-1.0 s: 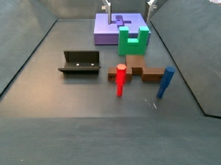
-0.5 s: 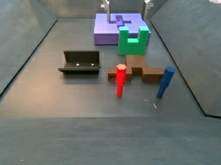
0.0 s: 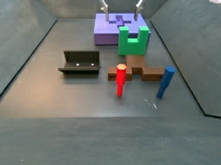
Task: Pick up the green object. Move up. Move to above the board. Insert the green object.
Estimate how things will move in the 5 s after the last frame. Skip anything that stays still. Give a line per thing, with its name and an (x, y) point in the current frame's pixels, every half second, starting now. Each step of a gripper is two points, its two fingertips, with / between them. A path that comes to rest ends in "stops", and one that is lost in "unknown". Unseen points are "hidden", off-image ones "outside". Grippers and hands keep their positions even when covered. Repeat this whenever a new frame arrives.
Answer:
green U-shaped block: (133, 41) (133, 41) (133, 41) (133, 41) (133, 41) (131, 40) (131, 39) (131, 39) (133, 26) (139, 0) hidden
gripper: (107, 19)/(134, 19) (108, 23)/(132, 23) (109, 29)/(132, 28) (110, 35)/(132, 34) (114, 36)/(128, 35) (115, 36)/(125, 35) (115, 34)/(125, 34) (115, 34)/(125, 33) (115, 19)/(126, 19) outside outside

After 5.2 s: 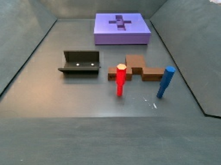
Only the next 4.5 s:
green U-shaped block: hidden hidden hidden (118, 1) (117, 7) (120, 9) (121, 10) (122, 11) (122, 14) (122, 18)
gripper: outside outside outside outside (104, 1)/(112, 1) (106, 2)/(115, 2) (107, 3)/(116, 4) (109, 5)/(117, 5) (109, 9)/(117, 9) (109, 14)/(117, 15)

